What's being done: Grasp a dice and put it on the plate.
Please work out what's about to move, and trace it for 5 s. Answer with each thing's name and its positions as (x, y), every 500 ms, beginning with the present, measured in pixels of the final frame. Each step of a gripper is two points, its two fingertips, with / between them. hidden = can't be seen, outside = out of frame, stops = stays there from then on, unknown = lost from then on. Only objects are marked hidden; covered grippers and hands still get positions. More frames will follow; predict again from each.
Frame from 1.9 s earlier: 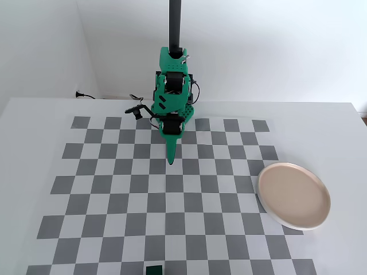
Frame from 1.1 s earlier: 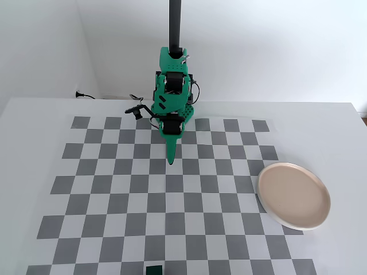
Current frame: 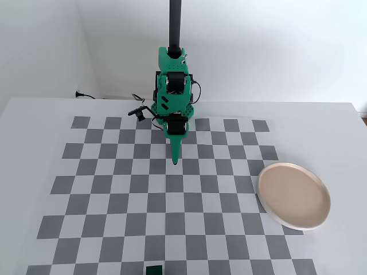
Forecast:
gripper: (174, 165)/(174, 165) (176, 165)/(176, 165) (163, 166)/(163, 166) (167, 167)/(167, 167) (165, 169)/(180, 170) (163, 169)/(184, 171) (162, 173)/(185, 174) (159, 181)/(183, 184) (152, 204)/(180, 207) (145, 232)/(173, 236) (139, 259)/(167, 264)

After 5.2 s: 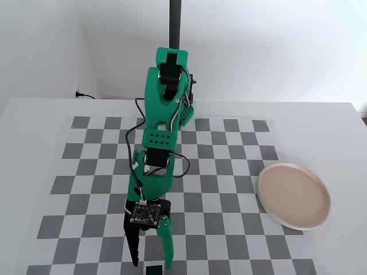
dark green cube: (154, 272) (154, 272) (154, 272) (154, 272) (154, 272) (177, 265) (249, 239) (271, 244) (293, 249) (309, 244) (320, 233)
gripper: (138, 267)/(166, 271) (145, 274)/outside outside outside outside outside (239, 254)/(253, 249) (294, 236)/(306, 228) (294, 256)/(306, 249) (309, 263)/(321, 256) (314, 245)/(324, 238)

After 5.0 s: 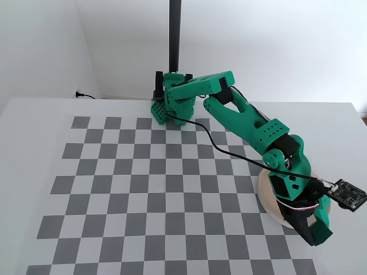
dark green cube: (320, 233) (317, 212) (309, 198) (303, 192) stops
gripper: (314, 245)/(324, 238) (315, 224)/(322, 217) (299, 205)/(305, 198) (300, 203)/(312, 190) (311, 201)/(325, 185) (320, 183)/(336, 169) (290, 169)/(290, 169) (258, 162)/(258, 162) (236, 138)/(236, 138) (196, 142)/(196, 142) (186, 147)/(186, 147)

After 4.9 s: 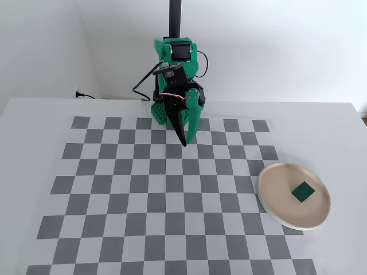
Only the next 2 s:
gripper: (186, 146)/(186, 146) (186, 153)/(186, 153) (184, 159)/(184, 159) (168, 167)/(168, 167) (164, 164)/(164, 164)

